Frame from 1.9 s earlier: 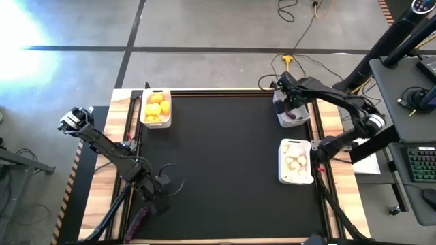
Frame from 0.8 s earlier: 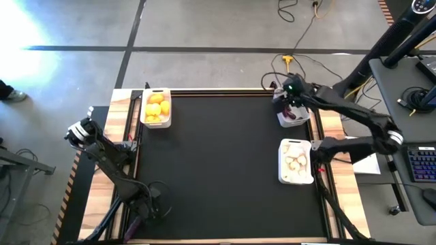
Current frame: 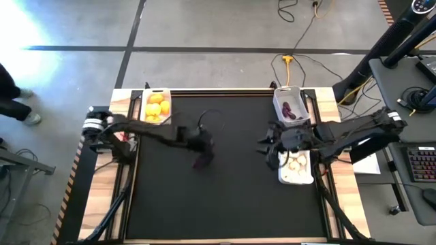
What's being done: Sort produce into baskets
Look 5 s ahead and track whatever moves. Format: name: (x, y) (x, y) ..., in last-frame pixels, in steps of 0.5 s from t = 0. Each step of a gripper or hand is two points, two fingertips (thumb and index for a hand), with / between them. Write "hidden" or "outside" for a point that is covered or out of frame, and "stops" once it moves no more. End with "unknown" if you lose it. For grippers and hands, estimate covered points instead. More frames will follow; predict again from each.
large purple eggplant: (204, 157) (222, 149) (223, 148) (223, 148) (222, 147) (221, 142) (261, 118) (286, 105) stops
left gripper: (209, 157)/(201, 152) (228, 150)/(221, 144) (228, 146)/(215, 138) (198, 146)/(193, 162) (184, 159)/(173, 174) (176, 164)/(164, 175) (173, 161)/(163, 174) (175, 159)/(170, 174) (183, 161)/(184, 177) (187, 163)/(184, 178) (184, 158)/(182, 173)
right gripper: (256, 151)/(257, 142) (258, 171)/(259, 152) (253, 177)/(247, 159) (228, 163)/(224, 148) (228, 149)/(219, 142) (227, 146)/(222, 138) (262, 121)/(264, 117) (283, 108)/(290, 105) (283, 109)/(292, 106) (281, 117)/(292, 109) (280, 133)/(289, 116)
hand on the left: outside outside outside (6, 46)/(5, 52) (52, 45)/(50, 52) (68, 46)/(67, 54) (96, 22)/(94, 29) (112, 8)/(110, 14) outside outside outside
hand on the right: outside outside outside (20, 16)/(22, 23) (48, 12)/(52, 17) (64, 10)/(66, 16) outside outside outside outside outside

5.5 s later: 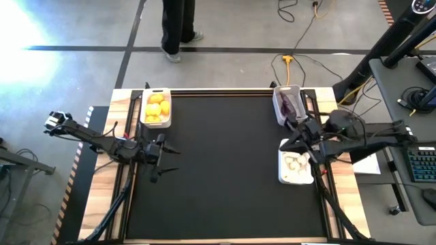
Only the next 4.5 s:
left gripper: (181, 153)/(180, 168) (178, 150)/(176, 166) (174, 151)/(172, 166) stops
right gripper: (279, 149)/(285, 122) (277, 150)/(287, 125) (284, 150)/(295, 124) (293, 156)/(299, 130) (286, 156)/(294, 131) (279, 155)/(290, 131) stops

